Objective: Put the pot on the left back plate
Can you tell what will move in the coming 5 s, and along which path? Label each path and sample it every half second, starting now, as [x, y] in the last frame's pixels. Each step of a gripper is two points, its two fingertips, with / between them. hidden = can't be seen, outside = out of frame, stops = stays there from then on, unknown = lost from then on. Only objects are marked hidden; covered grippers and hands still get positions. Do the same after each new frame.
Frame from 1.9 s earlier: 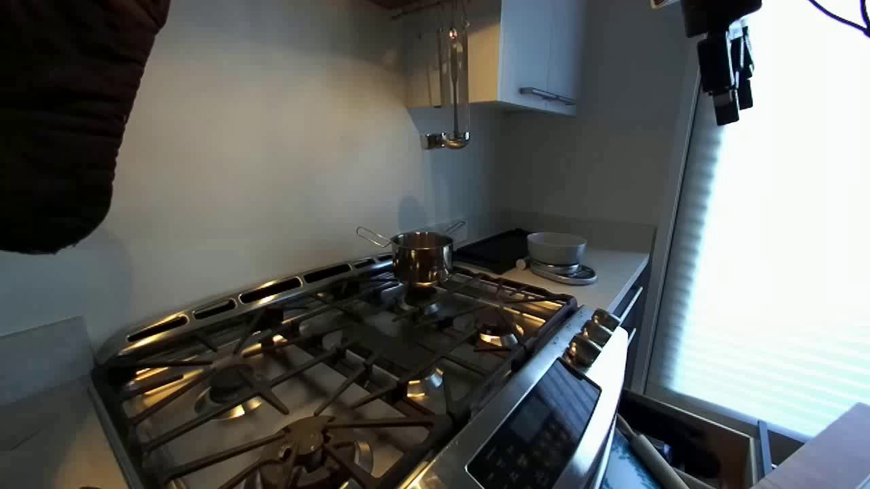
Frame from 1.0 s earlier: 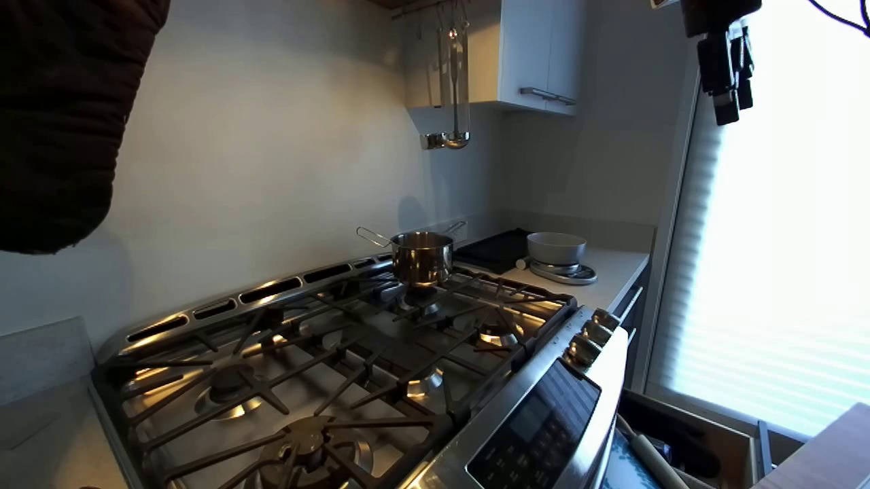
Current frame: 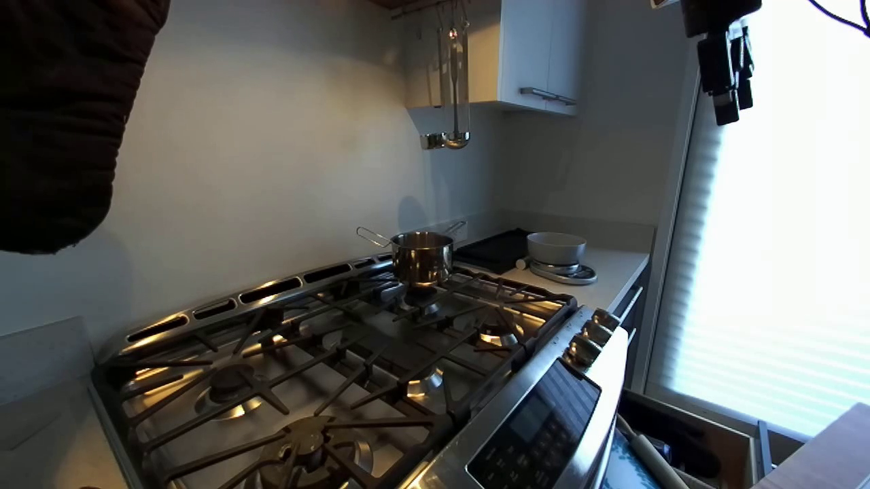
gripper: [742, 110]/[729, 123] [683, 113]/[673, 126] [571, 133]/[560, 146] [500, 158]/[495, 174] [462, 175]/[462, 190] [445, 181]/[445, 197] [441, 180]/[442, 195] [425, 203]/[427, 220] [413, 224]/[416, 240] [413, 238]/[416, 254] [413, 247]/[417, 261]

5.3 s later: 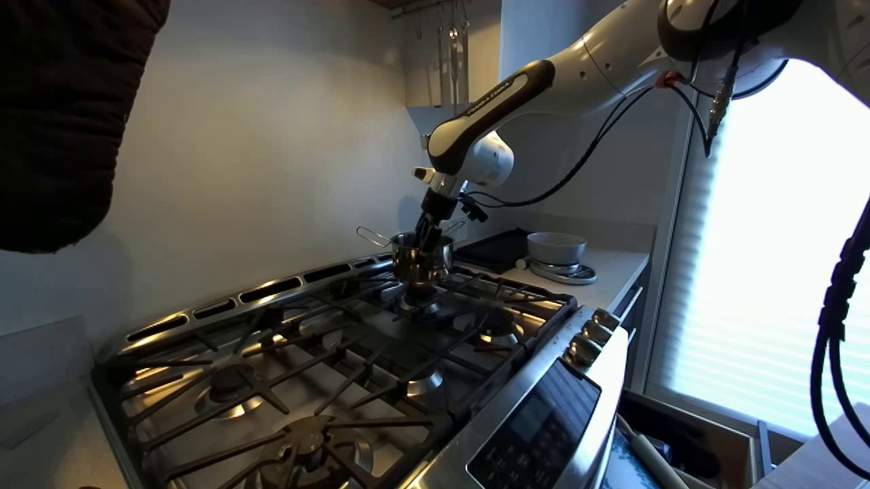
stainless steel pot: [421, 257] [420, 257] [419, 257] [406, 249] [392, 244] [378, 247] [364, 253] [354, 264] [327, 298] [292, 339] [295, 358]
gripper: [414, 252]/[418, 264] [420, 262]/[422, 266] [422, 265]/[422, 266] [416, 262]/[417, 263] [404, 247]/[405, 248] [402, 253]/[403, 254] [399, 264]/[402, 265] [400, 266]/[403, 267] [378, 307]/[381, 308] [351, 341]/[355, 342] [368, 360]/[372, 360]

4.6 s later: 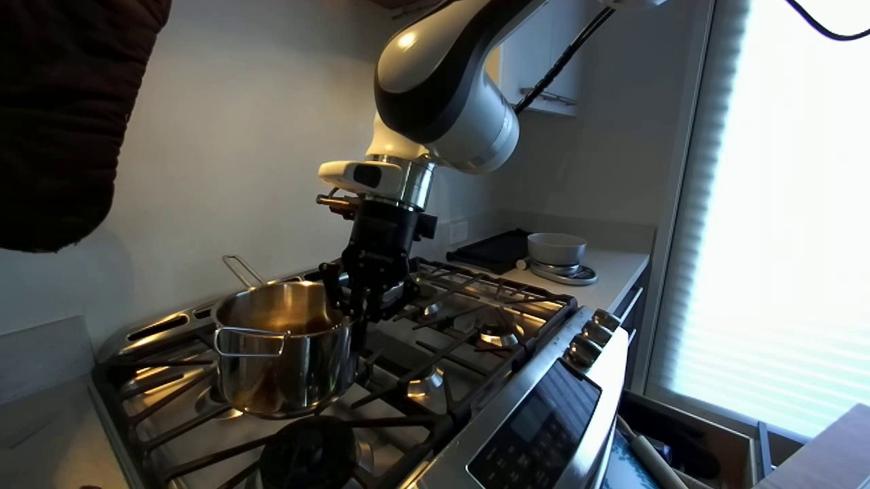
stainless steel pot: [285, 346] [298, 361] [306, 374] [289, 375] [284, 384] stops
gripper: [353, 347]/[357, 348] [370, 361]/[374, 362] [376, 365]/[380, 366] [362, 366]/[366, 366] [357, 374]/[361, 375] [359, 378]/[363, 378] [341, 370]/[363, 371] [304, 334]/[366, 341] [303, 285]/[365, 305] [352, 259]/[400, 277] [400, 224]/[433, 234]

